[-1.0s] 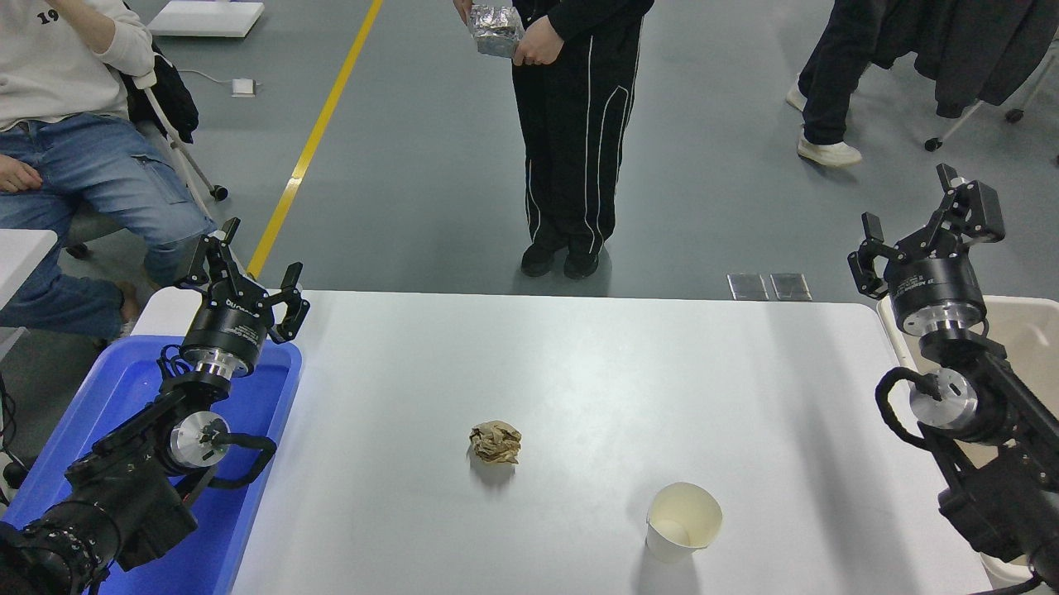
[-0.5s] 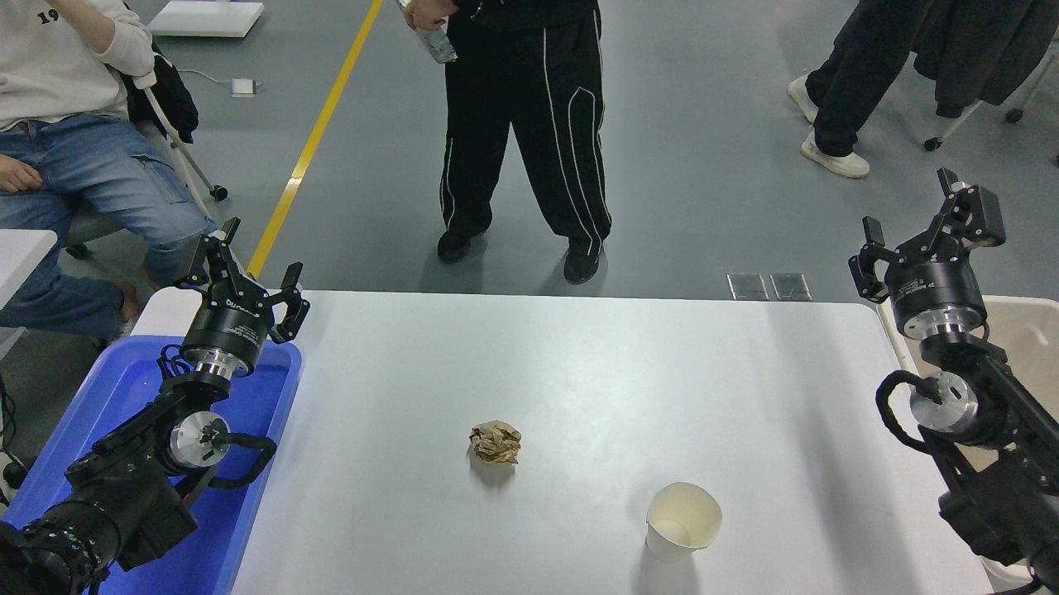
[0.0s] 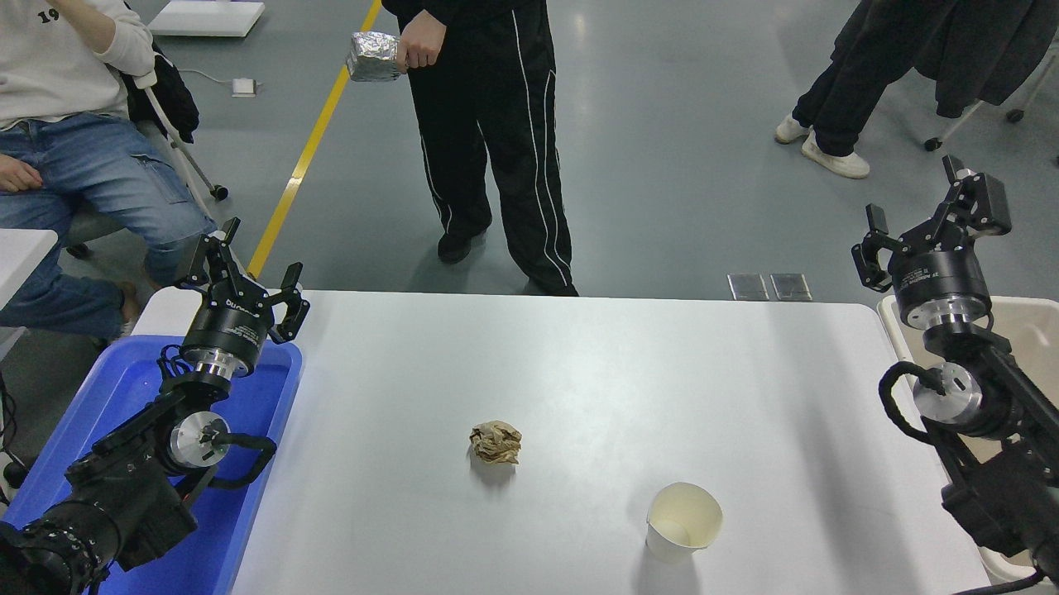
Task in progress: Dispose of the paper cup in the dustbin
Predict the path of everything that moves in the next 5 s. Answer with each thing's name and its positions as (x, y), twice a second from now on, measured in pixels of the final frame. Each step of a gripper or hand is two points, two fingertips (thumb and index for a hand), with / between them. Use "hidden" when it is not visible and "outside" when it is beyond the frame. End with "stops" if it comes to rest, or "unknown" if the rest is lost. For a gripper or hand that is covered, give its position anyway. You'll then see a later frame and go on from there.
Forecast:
white paper cup: (683, 521) (683, 521) (683, 521) (683, 521) (683, 521) (683, 521) (683, 521) (683, 521) (682, 521) (678, 507) (675, 486)
silver foil bag: (376, 56) (394, 45) (394, 79) (392, 86) (379, 76) (385, 73) (387, 78) (395, 83) (400, 83) stops
standing person's left hand (as seen in image): (402, 46)/(399, 68) (415, 49)/(413, 71) (422, 74)/(420, 96) (422, 79)/(420, 101) (409, 73)/(405, 96) stops
background person's hand: outside (889, 10)/(898, 20) (907, 15)/(913, 23) (897, 12)/(905, 21) (917, 12)/(927, 18) (918, 13)/(927, 20) (918, 13)/(928, 21) (918, 15)/(928, 21) (920, 15)/(930, 21) (923, 14)/(931, 19) outside
robot's right gripper: (957, 152)/(883, 197) (955, 156)/(881, 201) (944, 174)/(877, 220) (877, 129)/(848, 189) (752, 161)/(783, 200) (720, 358)/(768, 345) (695, 469)/(736, 437) (686, 500)/(727, 475) (673, 514)/(705, 497) (684, 497)/(684, 497) (682, 486)/(682, 486)

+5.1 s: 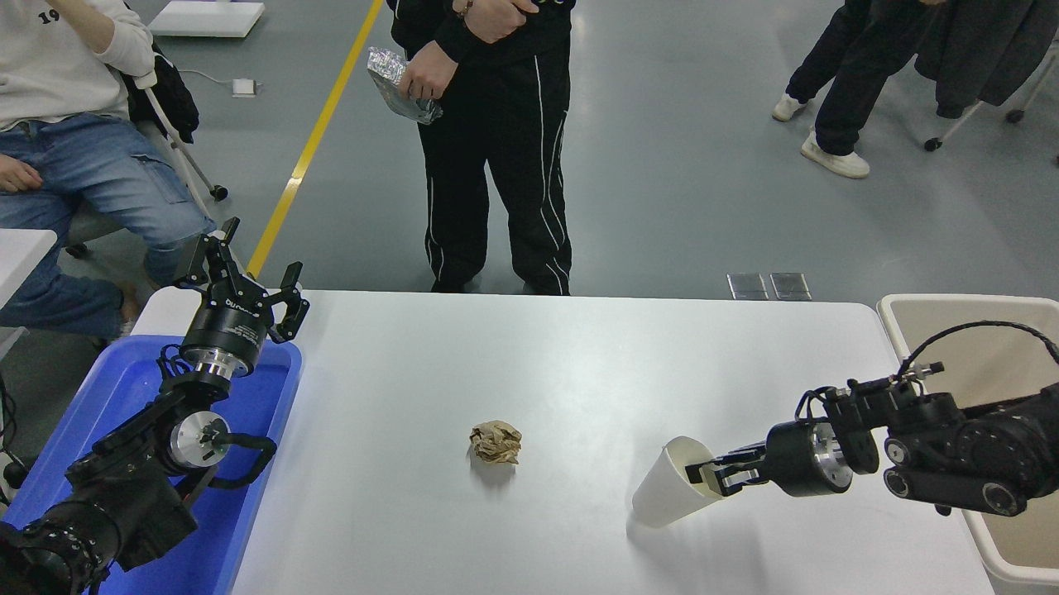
white paper cup: (675, 483) (700, 366) (758, 226) (880, 186) (1033, 223) hidden (1038, 410) (1022, 433) hidden hidden hidden
robot's right gripper: (683, 479)/(683, 479) (701, 382)/(701, 382) (769, 227)/(769, 227) (883, 162)/(883, 162) outside outside outside (1054, 397)/outside (1038, 345)/outside (1029, 174)/(1027, 241) (973, 36)/(934, 109)

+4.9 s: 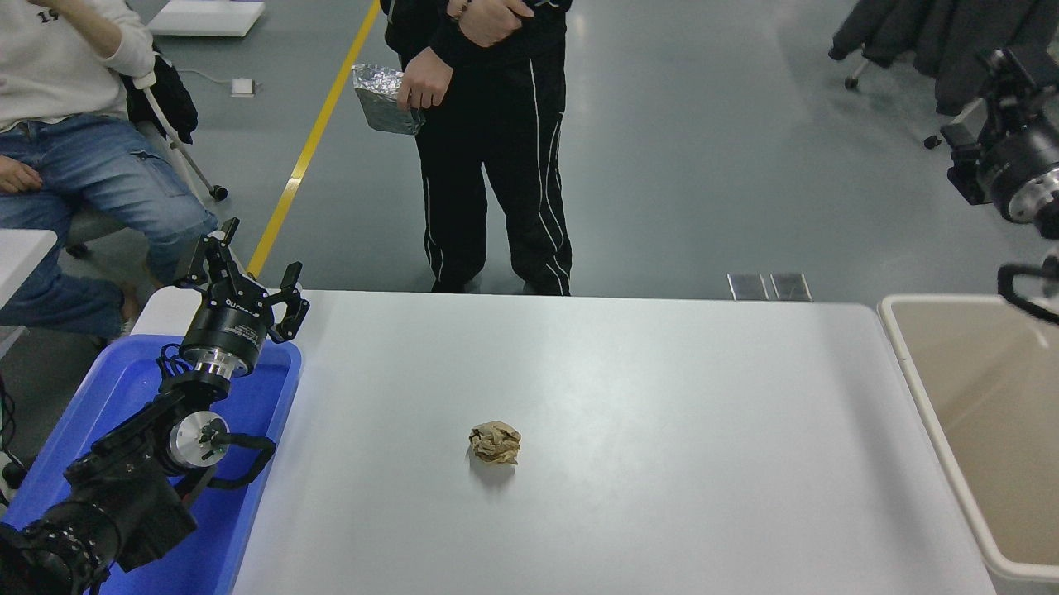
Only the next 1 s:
silver foil bag: (387, 99) (413, 99) (491, 120)
standing person's left hand (as seen in image): (400, 89)/(400, 109) (423, 86)/(423, 107) (522, 100)/(517, 124)
standing person's right hand (as seen in image): (533, 13)/(521, 25) (561, 16)/(549, 28) (644, 17)/(630, 28)
robot's right gripper: (993, 41)/(960, 115) (918, 131)/(868, 188) (912, 215)/(849, 259)

